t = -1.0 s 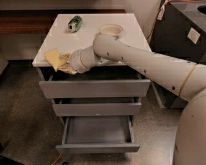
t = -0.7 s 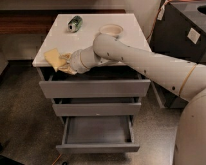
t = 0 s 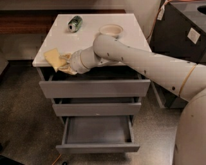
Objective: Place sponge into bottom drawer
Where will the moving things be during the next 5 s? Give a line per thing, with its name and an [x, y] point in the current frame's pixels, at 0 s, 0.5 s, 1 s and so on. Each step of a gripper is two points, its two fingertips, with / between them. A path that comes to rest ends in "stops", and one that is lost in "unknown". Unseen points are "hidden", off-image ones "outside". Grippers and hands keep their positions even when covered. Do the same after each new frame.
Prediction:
robot gripper: [59, 57]/[58, 68] [59, 57]/[58, 68] [59, 57]/[58, 68] [59, 57]/[58, 68] [59, 57]/[58, 68] [59, 57]/[58, 68] [60, 56]/[59, 73] [62, 54]/[60, 81] [64, 52]/[61, 89] [64, 51]/[60, 89] [65, 50]/[59, 90]

